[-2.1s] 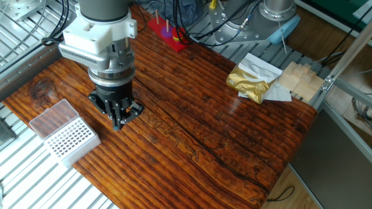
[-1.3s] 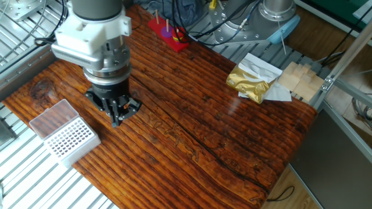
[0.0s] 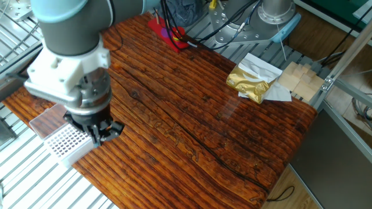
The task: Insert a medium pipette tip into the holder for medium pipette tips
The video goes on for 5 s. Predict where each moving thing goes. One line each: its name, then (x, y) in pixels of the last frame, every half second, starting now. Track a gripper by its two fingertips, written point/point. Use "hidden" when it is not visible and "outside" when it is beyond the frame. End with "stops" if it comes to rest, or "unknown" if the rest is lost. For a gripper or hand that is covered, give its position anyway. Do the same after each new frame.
blue pipette tip: (99, 143) (98, 146) (98, 146) (95, 147) (94, 148) (95, 150) (94, 151) (91, 148) (83, 144) (73, 147) (67, 148)
gripper: (101, 141)/(100, 140) (99, 145)/(99, 144) (100, 143)/(99, 143) (95, 143)/(95, 143) (96, 147)/(96, 147) (97, 148)/(96, 148) (96, 149)/(96, 149) (93, 145)/(93, 145) (83, 141)/(83, 141) (74, 144)/(74, 144) (66, 147)/(66, 146)

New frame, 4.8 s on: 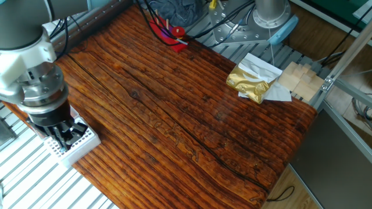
blue pipette tip: (67, 148) (66, 148) (66, 147) (69, 143) (69, 139) (69, 139) (67, 137) (62, 138) (58, 140) (55, 144) (50, 150)
gripper: (69, 145)/(68, 145) (65, 147)/(65, 147) (67, 145)/(67, 145) (70, 140)/(70, 140) (71, 137)/(71, 137) (70, 138)/(70, 138) (68, 137)/(68, 136) (63, 134)/(63, 134) (58, 139)/(58, 139) (56, 143)/(56, 143) (50, 150)/(50, 150)

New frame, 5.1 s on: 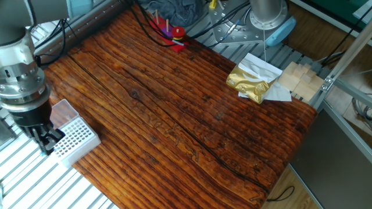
blue pipette tip: (49, 152) (33, 160) (23, 163) (28, 157) (33, 150) (37, 145) (43, 142) (47, 140) (46, 139) (42, 140) (38, 142)
gripper: (50, 150)/(49, 150) (34, 158)/(34, 158) (22, 162)/(21, 162) (28, 155)/(28, 155) (32, 149)/(32, 149) (37, 145)/(37, 144) (42, 141)/(42, 141) (47, 140)/(47, 139) (46, 138)/(46, 138) (41, 139)/(41, 139) (37, 141)/(36, 140)

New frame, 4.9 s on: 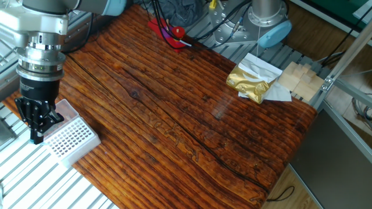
blue pipette tip: (38, 142) (38, 141) (40, 139) (42, 138) (43, 137) (44, 137) (46, 134) (48, 132) (47, 132) (44, 134) (41, 136)
gripper: (37, 140)/(37, 140) (37, 139)/(37, 139) (39, 138)/(39, 137) (40, 137)/(40, 137) (42, 137)/(42, 136) (44, 135)/(43, 135) (44, 134)/(44, 133) (48, 130)/(48, 130) (47, 130)/(46, 130) (39, 133)/(39, 133) (32, 135)/(32, 135)

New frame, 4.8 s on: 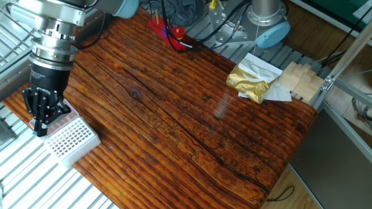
blue pipette tip: (41, 135) (40, 136) (39, 137) (44, 136) (49, 135) (52, 135) (54, 134) (55, 133) stops
gripper: (35, 134)/(34, 134) (29, 135)/(29, 135) (31, 136)/(31, 135) (37, 134)/(37, 134) (42, 135)/(42, 134) (46, 134)/(46, 134) (48, 132)/(48, 132) (49, 132)/(49, 132) stops

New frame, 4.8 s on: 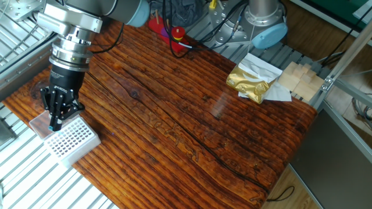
blue pipette tip: (56, 131) (57, 133) (58, 134) (59, 135) (61, 137) (63, 137) (64, 138) stops
gripper: (51, 129)/(50, 129) (51, 130)/(50, 130) (52, 132)/(51, 131) (54, 133)/(54, 133) (55, 135)/(55, 135) (61, 137)/(52, 131) (66, 138)/(50, 130) (57, 133)/(44, 126) (49, 129)/(39, 124) (62, 110)/(62, 110) (79, 95)/(79, 95)

